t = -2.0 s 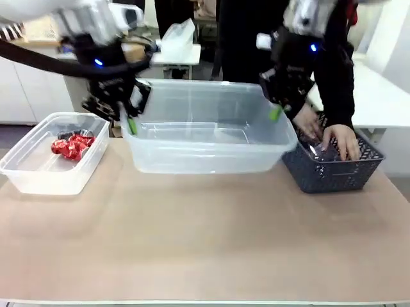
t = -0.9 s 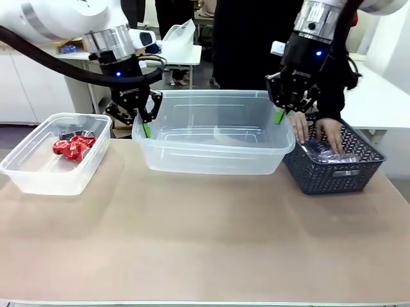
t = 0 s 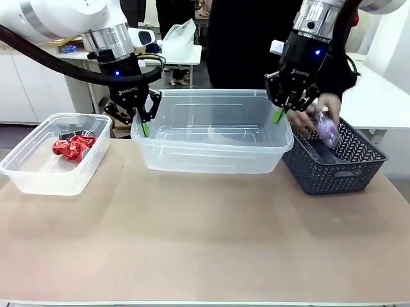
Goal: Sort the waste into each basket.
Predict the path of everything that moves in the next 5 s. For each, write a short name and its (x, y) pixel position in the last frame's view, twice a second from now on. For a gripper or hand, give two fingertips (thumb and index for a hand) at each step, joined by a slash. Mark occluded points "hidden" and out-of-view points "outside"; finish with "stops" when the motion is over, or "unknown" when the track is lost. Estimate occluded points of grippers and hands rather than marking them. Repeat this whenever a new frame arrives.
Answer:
plastic bottle with blue cap: (325, 127) (231, 45) (197, 113) (190, 137) (188, 145) (185, 153) (183, 159) stops
large clear plastic bottle: (316, 147) (316, 146) (319, 136) (263, 63) (246, 87) (229, 111) (215, 131) (214, 132) (214, 132) (213, 131) (212, 129)
clear plastic cup: hidden hidden hidden hidden hidden hidden (263, 68) (225, 88) (216, 97) (223, 109) (232, 124)
hand on the left: (315, 127)/(307, 136) (229, 39)/(228, 55) (179, 72)/(194, 88) (254, 56)/(256, 78) (261, 57)/(263, 75) (268, 57)/(270, 71) (262, 64)/(266, 74) (201, 94)/(214, 103) (183, 97)/(202, 107) (186, 96)/(203, 108) (191, 95)/(205, 108)
hand on the right: (317, 112)/(334, 128) (293, 132)/(314, 149) (297, 126)/(323, 130) (268, 65)/(275, 72) outside outside outside outside outside outside outside

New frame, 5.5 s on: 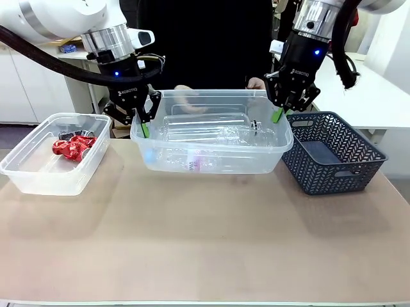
clear plastic bin: (211, 131) (211, 131) (203, 109) (198, 102) (198, 104) (199, 105) (199, 107) stops
plastic bottle with blue cap: (183, 159) (183, 159) (177, 134) (176, 124) (177, 125) (177, 127) (178, 129) (178, 131) (179, 133) (180, 132) (181, 128)
large clear plastic bottle: (210, 128) (210, 128) (202, 106) (197, 99) (197, 100) (198, 102) (199, 104) (200, 106) (200, 108) (201, 106) (201, 102)
clear plastic cup: (240, 138) (240, 138) (231, 114) (223, 104) (223, 105) (223, 106) (224, 108) (225, 111) (226, 114) (226, 113) (225, 110)
hand on the left: (197, 93)/(206, 109) (163, 81)/(180, 111) (164, 68)/(170, 93) (158, 65)/(168, 91) (159, 66)/(169, 92) (159, 67)/(169, 94) (161, 69)/(170, 96) (163, 72)/(171, 97) (165, 74)/(171, 99) (164, 75)/(170, 100) (161, 73)/(167, 101)
hand on the right: (250, 86)/(252, 107) (261, 84)/(249, 115) (258, 79)/(249, 103) (249, 68)/(242, 98) (248, 70)/(242, 99) (248, 72)/(242, 101) (248, 74)/(242, 102) (249, 76)/(243, 104) (250, 77)/(244, 105) (249, 78)/(244, 105) (246, 78)/(242, 104)
robot's left gripper: (148, 136)/(146, 137) (148, 137)/(146, 137) (144, 116)/(143, 116) (146, 109)/(145, 110) (148, 111)/(147, 112) (148, 111)/(147, 111) (161, 105)/(133, 111) (162, 105)/(135, 111) (162, 105)/(133, 110) (163, 86)/(132, 95) (149, 100)/(118, 111)
robot's right gripper: (277, 123)/(275, 122) (277, 123)/(275, 123) (266, 105)/(264, 104) (256, 96)/(254, 96) (255, 99)/(253, 98) (255, 98)/(253, 98) (267, 100)/(243, 91) (265, 99)/(244, 92) (270, 98)/(243, 89) (285, 74)/(255, 62) (331, 99)/(293, 82)

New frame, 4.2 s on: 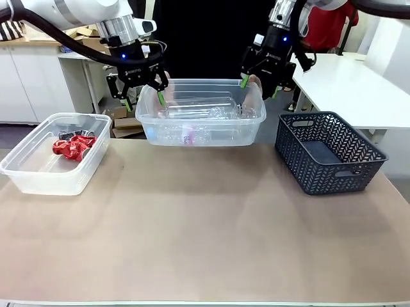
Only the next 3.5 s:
clear plastic bin: (201, 113) (200, 110) (200, 107) (197, 103) (185, 104) (164, 123) (144, 143) (131, 155)
plastic bottle with blue cap: (179, 134) (181, 130) (182, 126) (175, 119) (172, 113) (153, 128) (135, 143) (124, 152)
large clear plastic bottle: (201, 109) (201, 105) (201, 100) (197, 98) (183, 98) (169, 118) (156, 138) (147, 150)
clear plastic cup: (226, 115) (225, 112) (225, 108) (222, 105) (202, 111) (178, 132) (154, 154) (140, 166)
hand on the left: (166, 75)/(172, 100) (163, 74)/(169, 100) (160, 73)/(166, 101) (161, 67)/(161, 95) (167, 79)/(158, 93) outside outside outside
hand on the right: (250, 78)/(245, 106) (248, 78)/(243, 105) (245, 77)/(241, 104) (246, 76)/(243, 101) (231, 87)/(223, 117) (242, 106)/(239, 127) (254, 126)/(256, 137) (261, 138)/(266, 143)
robot's left gripper: (162, 105)/(133, 110) (157, 74)/(123, 85) (149, 96)/(118, 107) (97, 59)/(93, 90) (71, 39)/(82, 76) stops
robot's right gripper: (270, 98)/(243, 88) (312, 62)/(276, 46) (328, 99)/(291, 82) (342, 72)/(339, 27) (351, 44)/outside (356, 47)/outside stops

